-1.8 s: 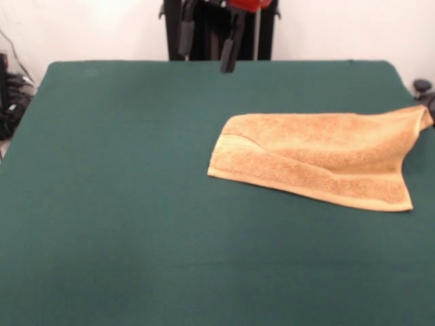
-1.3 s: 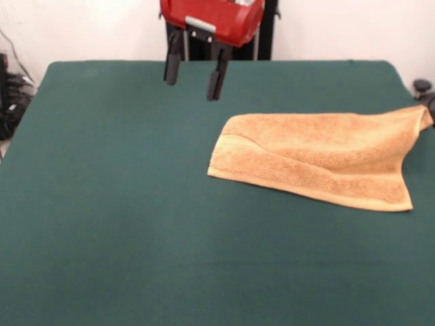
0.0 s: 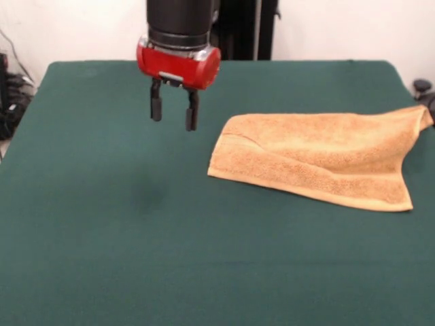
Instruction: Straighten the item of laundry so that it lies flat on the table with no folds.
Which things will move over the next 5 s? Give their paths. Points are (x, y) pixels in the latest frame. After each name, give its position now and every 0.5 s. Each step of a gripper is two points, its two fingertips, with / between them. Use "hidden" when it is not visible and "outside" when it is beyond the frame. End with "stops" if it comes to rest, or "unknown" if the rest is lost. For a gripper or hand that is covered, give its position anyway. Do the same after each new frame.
gripper: (187, 126)/(162, 119) (192, 126)/(169, 119) (241, 117)/(216, 111) (257, 117)/(232, 110) (237, 120)/(211, 112) (217, 124)/(192, 115) (205, 115)/(182, 106) (218, 116)/(196, 107) (238, 120)/(215, 112) (251, 130)/(228, 123) (254, 141)/(232, 135)

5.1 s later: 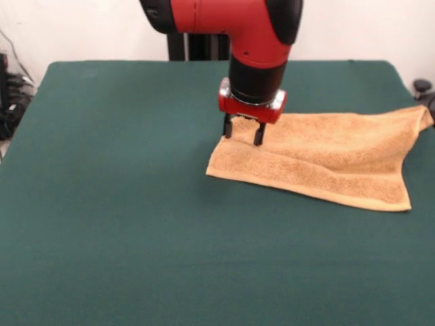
orange towel: (321, 153) (317, 154) (314, 155) stops
gripper: (253, 143)/(231, 137) (246, 147)/(224, 140) (241, 149)/(219, 143) (240, 149)/(218, 143) (209, 144)/(186, 138) (175, 135)/(152, 128) (182, 137)/(158, 131) (193, 145)/(170, 139) (202, 156)/(181, 151) (209, 161)/(187, 157) (211, 161)/(189, 157)

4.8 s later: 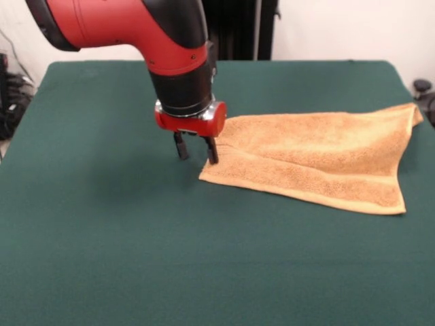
gripper: (210, 161)/(189, 157) (210, 161)/(189, 157) (211, 161)/(189, 157) (240, 160)/(216, 156) (296, 154)/(270, 152) (291, 151)/(266, 148) (266, 150)/(242, 146) (257, 149)/(233, 144) (243, 143)/(218, 137) (224, 140)/(200, 134) (233, 149)/(209, 144)

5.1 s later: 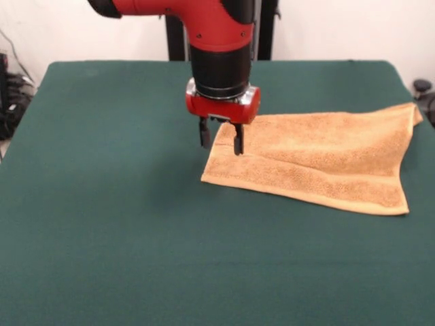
gripper: (233, 150)/(210, 145) (240, 163)/(217, 158) (239, 164)/(216, 159) (235, 164)/(213, 159) (212, 163)/(190, 157) (207, 163)/(186, 158) (208, 163)/(186, 157) (208, 160)/(186, 155) (195, 159)/(173, 153) (188, 159)/(166, 153) (190, 158)/(168, 153)

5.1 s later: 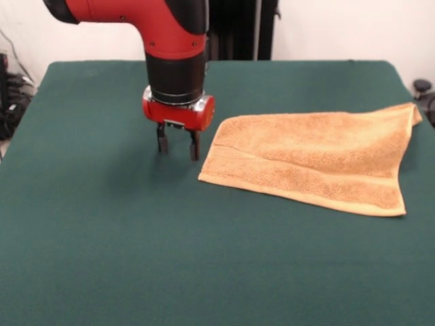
gripper: (190, 158)/(168, 152) (188, 154)/(164, 148) (190, 154)/(167, 148) (178, 149)/(156, 143) (177, 147)/(156, 141) (203, 147)/(180, 142) (213, 146)/(189, 141) (215, 149)/(193, 144) (217, 151)/(194, 147) (217, 151)/(194, 147) (213, 151)/(213, 151)

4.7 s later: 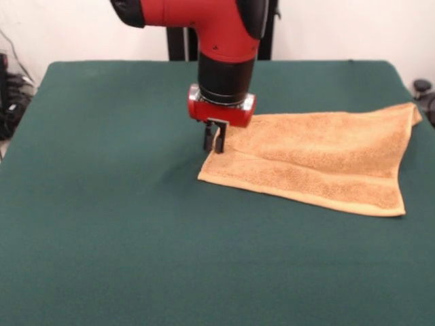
gripper: (218, 152)/(200, 148) (213, 151)/(213, 151) (213, 150)/(213, 150) (206, 149)/(206, 149) (168, 143)/(168, 143) (135, 132)/(135, 132) (137, 128)/(137, 128) (153, 125)/(153, 125) (209, 126)/(209, 126) (275, 124)/(275, 124) (340, 118)/(340, 118)

